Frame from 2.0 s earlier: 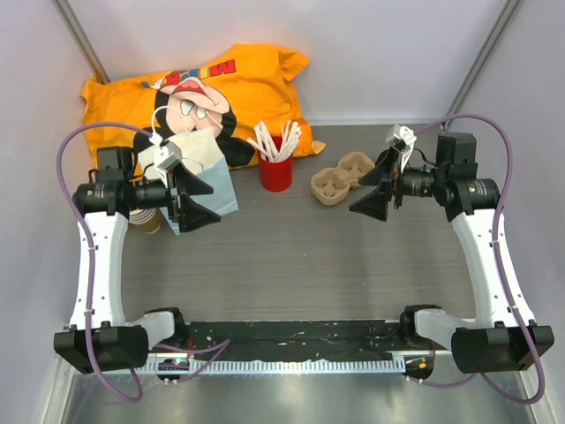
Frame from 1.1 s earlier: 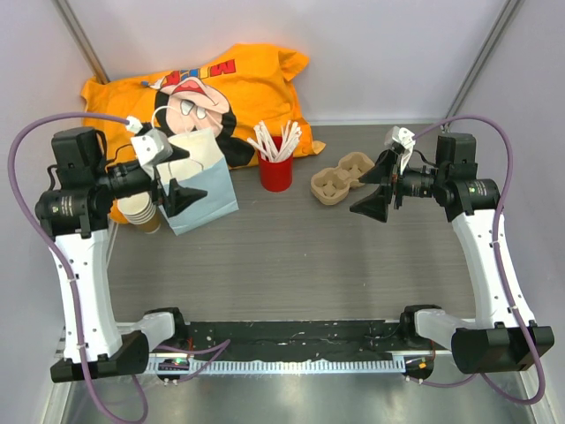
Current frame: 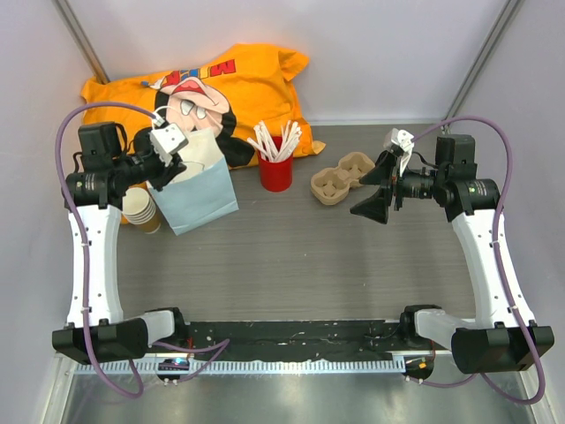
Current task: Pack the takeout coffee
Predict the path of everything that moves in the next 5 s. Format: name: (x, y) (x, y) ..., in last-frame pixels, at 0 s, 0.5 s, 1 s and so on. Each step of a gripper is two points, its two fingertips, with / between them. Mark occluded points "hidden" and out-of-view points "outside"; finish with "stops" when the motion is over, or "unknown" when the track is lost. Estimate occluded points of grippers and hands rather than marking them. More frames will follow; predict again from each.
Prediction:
light blue paper bag: (194, 182) (197, 185) (211, 194) (227, 203) (239, 212) (245, 216) stops
robot's left gripper: (183, 161)/(186, 166) (191, 167)/(191, 167) (209, 172)/(209, 173) (226, 172)/(226, 172) (244, 180)/(245, 181) (251, 184)/(260, 198) (232, 154)/(254, 183) (195, 151)/(227, 175) (189, 153)/(222, 175) stops
robot's right gripper: (351, 208)/(360, 181) (352, 208)/(360, 181) (352, 209)/(360, 181) (352, 208)/(360, 181) (351, 167)/(369, 155) (343, 163)/(358, 156) (337, 173)/(351, 164) (339, 177)/(350, 169) stops

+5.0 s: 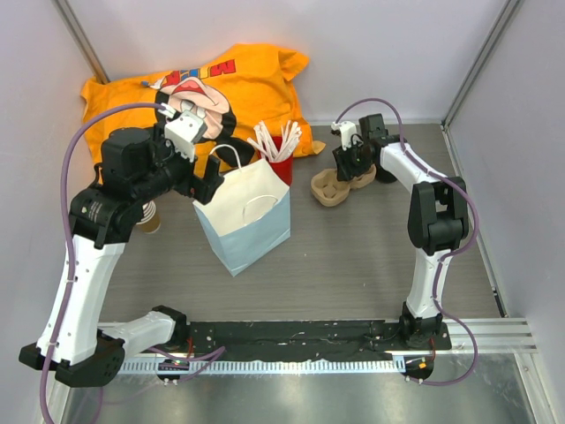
brown pulp cup carrier: (343, 178) (343, 171) (342, 174) (342, 176) (343, 178) (343, 178) (343, 178) (341, 173) (333, 154) (325, 135) (299, 136)
robot's left gripper: (191, 155)/(223, 176) (192, 156)/(224, 177) (192, 157)/(225, 178) (193, 158)/(225, 179) (193, 158)/(225, 179) (194, 158)/(226, 179) (194, 158)/(226, 179) (195, 158)/(226, 179) (195, 158)/(226, 179) (179, 137)/(215, 159) (190, 136)/(220, 160)
robot's right gripper: (340, 178)/(348, 173) (339, 172)/(347, 166) (338, 175)/(347, 169) (338, 178)/(349, 170) (338, 180)/(350, 170) (339, 180)/(351, 171) (340, 179)/(348, 172) (341, 177)/(348, 171) (341, 173)/(348, 167) (331, 131)/(341, 123) (303, 127)/(312, 117)

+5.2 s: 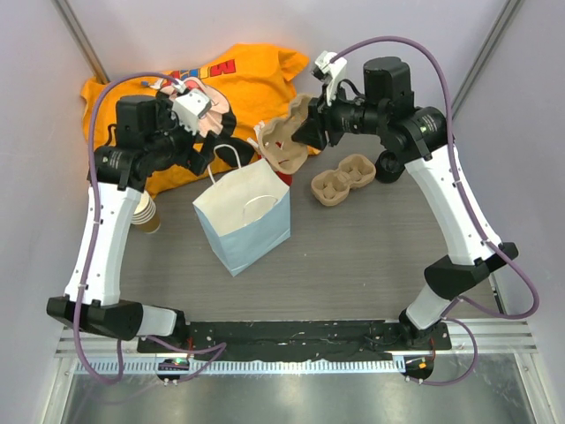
light blue paper bag: (245, 216) (245, 216) (245, 216) (245, 216) (245, 216) (245, 216) (246, 214) (250, 212) (252, 209) stops
brown pulp cup carrier: (289, 136) (264, 149) (247, 177) (245, 178) (242, 176) (244, 182) (246, 184) (247, 190) stops
robot's left gripper: (187, 135)/(215, 156) (200, 139)/(223, 157) (196, 138)/(222, 152) (195, 138)/(222, 152) (194, 138)/(221, 151) (195, 137)/(221, 150) (197, 139)/(222, 150) (202, 142)/(223, 151) (206, 152)/(224, 159) stops
robot's right gripper: (294, 135)/(302, 126) (270, 149)/(273, 141) (252, 174)/(255, 169) (248, 173)/(251, 169) (245, 176)/(250, 174) (246, 180)/(252, 177) (249, 183)/(257, 180) (249, 189)/(258, 184) (249, 193)/(259, 186) (250, 192)/(260, 184) (250, 186)/(260, 179)

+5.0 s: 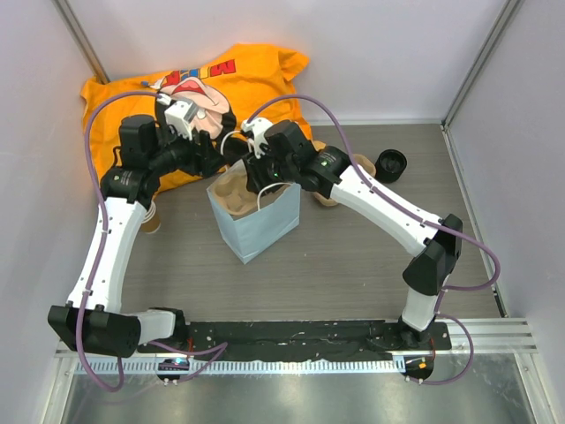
light blue paper bag: (254, 207) (255, 205) (256, 204) (257, 204) (257, 203) (257, 203) (260, 201) stops
brown pulp cup carrier: (249, 189) (251, 188) (251, 188) (252, 187) (252, 186) (252, 186) (255, 181) stops
robot's left gripper: (209, 151)/(227, 158) (212, 158)/(229, 165) (198, 164)/(217, 172) (192, 175)/(210, 183) (195, 179)/(213, 186) (198, 176)/(214, 181) (202, 177)/(217, 181) (206, 178)/(220, 181) (209, 177)/(222, 179) stops
robot's right gripper: (250, 186)/(260, 179) (252, 186)/(261, 179) (253, 185)/(263, 177) (253, 183)/(263, 176) (253, 183)/(263, 176) (253, 183)/(263, 176) (255, 182)/(265, 175) (258, 178)/(268, 172) stops

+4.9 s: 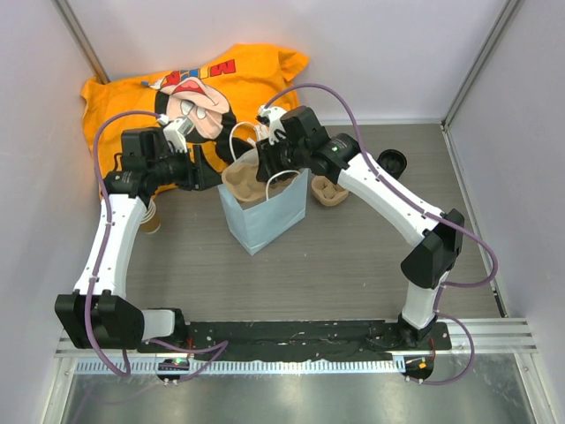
brown pulp cup carrier: (258, 178) (258, 178) (258, 178) (260, 178) (260, 178) (262, 186) (264, 206) hidden hidden hidden hidden
robot's left gripper: (212, 177)/(224, 178) (212, 176)/(225, 177) (215, 176)/(223, 177) (219, 179)/(225, 180) (220, 181)/(224, 182) (219, 180)/(224, 181) (219, 180)/(225, 181) (215, 177)/(226, 180) (211, 174)/(228, 178) (210, 173)/(229, 177) (207, 165)/(229, 171)
robot's right gripper: (259, 178)/(269, 172) (259, 178)/(269, 172) (260, 177)/(270, 171) (262, 176)/(271, 171) (263, 175)/(273, 169) (265, 177)/(274, 171) (266, 181)/(271, 176) (264, 182)/(271, 176) (257, 183)/(271, 169) (255, 184)/(271, 166) (254, 175)/(272, 147)

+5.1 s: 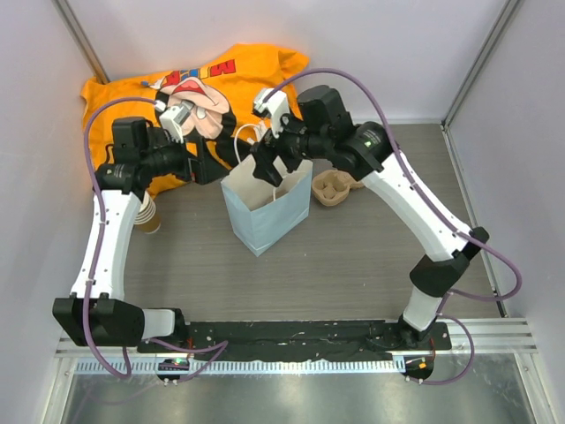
light blue paper bag: (266, 199) (266, 197) (266, 197) (265, 196) (263, 194) (248, 185) (239, 191) (231, 189) (235, 189) (209, 175) (200, 173)
brown pulp cup carrier: hidden hidden hidden hidden hidden hidden (237, 202) (234, 201) (238, 203) (211, 185) hidden
robot's left gripper: (207, 164)/(228, 170) (197, 130)/(222, 139) (218, 123)/(243, 134) (227, 128)/(250, 139) (243, 136)/(247, 137) (242, 114)/(242, 114) (228, 127)/(229, 127) (227, 146)/(227, 147) (211, 133)/(211, 133) (185, 120)/(190, 120) (159, 113)/(193, 114)
robot's right gripper: (255, 174)/(273, 145) (282, 180)/(296, 142) (289, 197)/(300, 160) (291, 181)/(301, 153) (296, 167)/(296, 166) (285, 147)/(285, 146) (279, 155)/(279, 155) (279, 170)/(280, 168) (274, 168)/(285, 144) (276, 166)/(288, 141) (277, 165)/(289, 141)

